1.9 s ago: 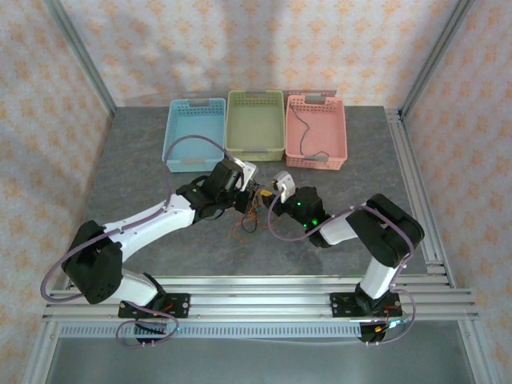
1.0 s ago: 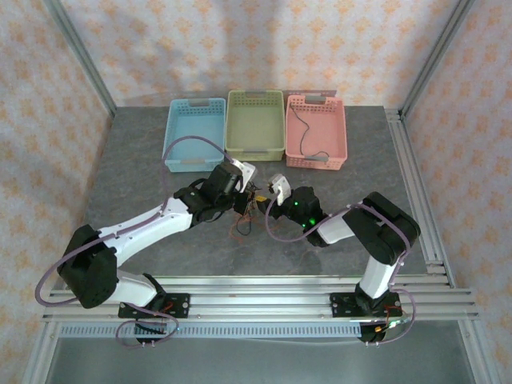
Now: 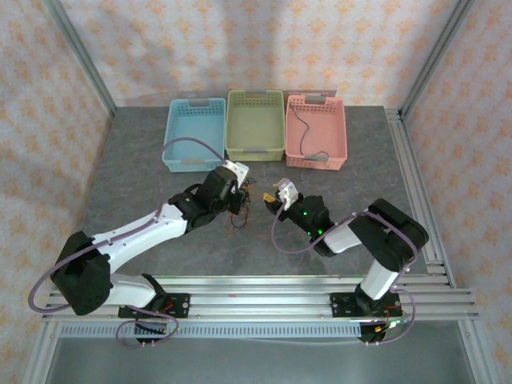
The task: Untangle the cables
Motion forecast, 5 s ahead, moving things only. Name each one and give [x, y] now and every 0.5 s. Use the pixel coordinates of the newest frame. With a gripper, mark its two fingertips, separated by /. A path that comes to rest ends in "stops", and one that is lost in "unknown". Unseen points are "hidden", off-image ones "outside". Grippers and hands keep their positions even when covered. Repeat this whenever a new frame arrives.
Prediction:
orange cable: [245, 210] [247, 213] [250, 215] [251, 217] [249, 216] [250, 217] [250, 214] [254, 199] [259, 179] [261, 181] [264, 188]
black cable: [246, 193] [250, 195] [254, 197] [255, 199] [253, 200] [253, 197] [255, 197] [253, 191] [250, 184] [241, 183] [237, 189]
multicoloured cable bundle: [242, 207] [245, 210] [248, 212] [248, 215] [245, 215] [244, 213] [246, 212] [244, 204] [237, 188] [208, 193] [177, 202]
thin dark cable: [243, 201] [247, 203] [251, 205] [251, 208] [249, 208] [248, 206] [250, 206] [247, 198] [238, 184] [208, 191] [175, 200]
robot's left gripper: [241, 189]/[241, 189] [248, 192]/[248, 193] [253, 195]/[253, 195] [255, 197]/[255, 197] [255, 197]/[255, 197] [250, 194]/[250, 194] [252, 196]/[252, 196] [236, 186]/[236, 186] [206, 174]/[206, 174] [177, 175]/[177, 175] [142, 186]/[142, 186]
robot's right gripper: [266, 193]/[273, 186] [263, 194]/[270, 187] [261, 197]/[269, 188] [261, 198]/[269, 190] [259, 200]/[266, 192] [257, 200]/[266, 190] [261, 196]/[261, 196] [273, 186]/[273, 186] [303, 175]/[303, 175] [331, 176]/[331, 176] [340, 178]/[340, 178]

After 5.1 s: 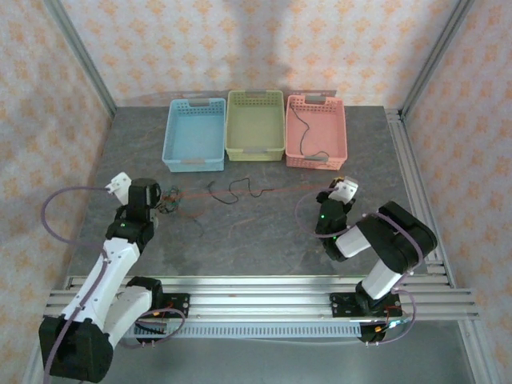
orange cable: [265, 190] [274, 179] [282, 168] [280, 160] [274, 153] [278, 152] [294, 161] [304, 166] [304, 166] [309, 168] [332, 181]
black cable: [237, 190] [248, 196] [260, 201] [264, 197] [266, 189] [268, 184] [272, 181] [274, 179] [274, 180] [260, 183] [214, 199]
multicoloured cable bundle: [171, 203] [175, 210] [178, 216] [188, 216] [200, 213] [217, 212] [245, 211] [262, 211] stops
thin dark cable: [169, 202] [172, 206] [176, 210] [187, 209] [200, 207] [219, 206] [247, 207] [264, 208] stops
robot's left gripper: [135, 194]/[135, 194] [136, 199]/[136, 199] [173, 191]/[173, 191] [191, 185]/[191, 185] [196, 183]/[196, 183] [238, 180]/[238, 180] [245, 195]/[246, 195] [258, 176]/[276, 182] [265, 180]/[274, 184] [245, 175]/[245, 175] [163, 183]/[163, 183]
robot's right gripper: [342, 179]/[342, 179] [355, 177]/[355, 177] [324, 138]/[324, 138] [300, 80]/[300, 80] [283, 62]/[283, 62] [331, 135]/[331, 135] [357, 152]/[357, 152] [357, 151]/[357, 151] [357, 150]/[357, 150] [361, 150]/[361, 150] [396, 165]/[396, 165]

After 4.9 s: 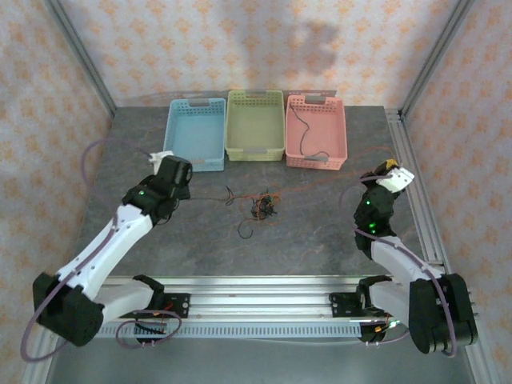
orange cable: [328, 179] [350, 190] [343, 169] [335, 124] [313, 101] [276, 59] [259, 76] [255, 131] [255, 127] stops
black cable: [219, 198] [194, 206] [196, 202] [200, 199] [203, 198] [204, 198] [204, 198] [204, 198] [204, 198] [208, 194] [212, 191]
robot's left gripper: [171, 182]/[171, 182] [148, 199]/[148, 199] [155, 196]/[155, 196] [162, 193]/[162, 193] [164, 193]/[164, 193] [165, 192]/[165, 192] [165, 193]/[165, 193] [165, 193]/[165, 193] [165, 193]/[165, 193] [175, 187]/[175, 187] [184, 189]/[184, 189]
robot's right gripper: [393, 162]/[393, 162] [419, 171]/[419, 171] [400, 151]/[400, 151] [378, 88]/[378, 88] [341, 68]/[341, 68] [301, 6]/[301, 6] [263, 49]/[263, 49] [262, 102]/[266, 103] [279, 86]/[291, 86] [284, 176]/[293, 172] [270, 211]/[277, 199]

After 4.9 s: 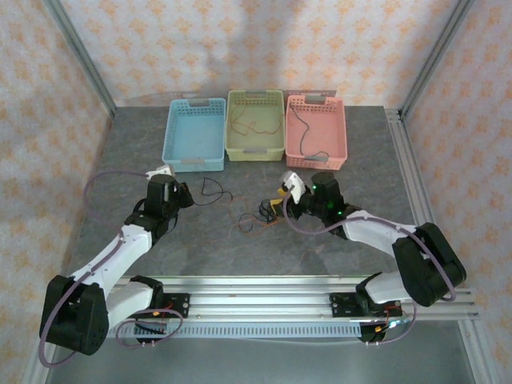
black cable: [212, 191] [212, 191] [212, 191] [212, 191] [211, 188] [198, 169] [173, 103] [190, 96] [198, 128] [203, 141] [203, 141]
multicoloured cable bundle: [269, 212] [269, 212] [271, 211] [275, 209] [286, 204] [295, 199] [295, 199] [295, 199] [295, 199] [296, 198] [299, 196]
thin dark cable: [272, 209] [272, 209] [275, 208] [279, 207] [291, 203] [301, 199] [301, 199] [301, 199] [301, 199] [302, 198] [304, 196]
robot's left gripper: [184, 188]/[184, 188] [183, 188]/[183, 188] [182, 187]/[182, 187] [182, 187]/[182, 187] [177, 184]/[177, 184] [140, 141]/[140, 141] [112, 50]/[112, 50] [162, 54]/[162, 54] [182, 110]/[191, 107] [163, 129]/[181, 121] [249, 184]/[263, 186]
robot's right gripper: [272, 202]/[278, 192] [269, 227]/[274, 212] [271, 224]/[274, 216] [296, 187]/[296, 187] [310, 180]/[310, 180] [313, 174]/[313, 174] stops

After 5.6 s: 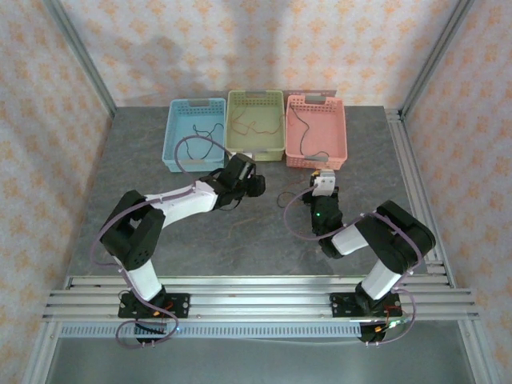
multicoloured cable bundle: [302, 193] [277, 194] [243, 199] [254, 202] [266, 198] [269, 197] stops
thin dark cable: [307, 193] [280, 194] [245, 199] [255, 203] [262, 200] [264, 200] [264, 200] [265, 201] [258, 204] [196, 198] [188, 209]
robot's left gripper: [250, 183]/[261, 183] [234, 184]/[246, 182] [213, 183]/[223, 179] [215, 184]/[225, 180] [233, 180]/[243, 177] [250, 176]/[262, 174] [252, 198]/[264, 197] [257, 201]/[264, 201] [249, 197]/[249, 197] [183, 192]/[183, 192] [169, 194]/[169, 194]
robot's right gripper: [318, 172]/[318, 172] [302, 174]/[302, 174] [248, 168]/[248, 168] [272, 184]/[272, 184] [290, 177]/[290, 177] [290, 176]/[290, 176] [290, 176]/[290, 176] [290, 177]/[290, 177] [290, 177]/[290, 177] [291, 177]/[291, 177] [294, 178]/[294, 178]

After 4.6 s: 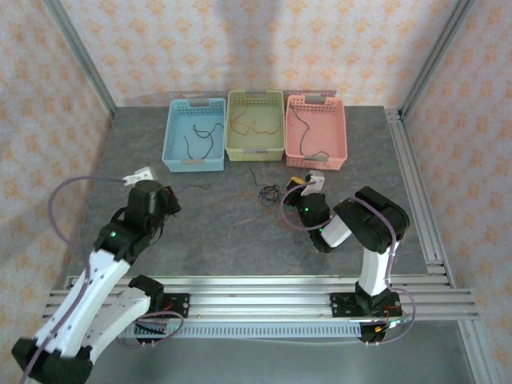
thin dark cable: [181, 196] [190, 213] [221, 208] [235, 200] [241, 204] [249, 209] [261, 201] [269, 196] [270, 196] [271, 195] [268, 192]
robot's left gripper: [168, 191]/[168, 191] [176, 195]/[176, 195] [200, 188]/[200, 188] [226, 185]/[226, 185] [235, 191]/[235, 191] [235, 195]/[246, 196] [222, 199]/[240, 198] [242, 199]/[256, 199] [257, 194]/[269, 193] [262, 193]/[272, 192] [259, 189]/[272, 190]
robot's right gripper: [293, 178]/[293, 178] [294, 178]/[294, 178] [286, 178]/[296, 178] [249, 202]/[260, 191] [241, 211]/[252, 197] [248, 201]/[248, 201] [271, 184]/[271, 184] [274, 182]/[274, 182] stops

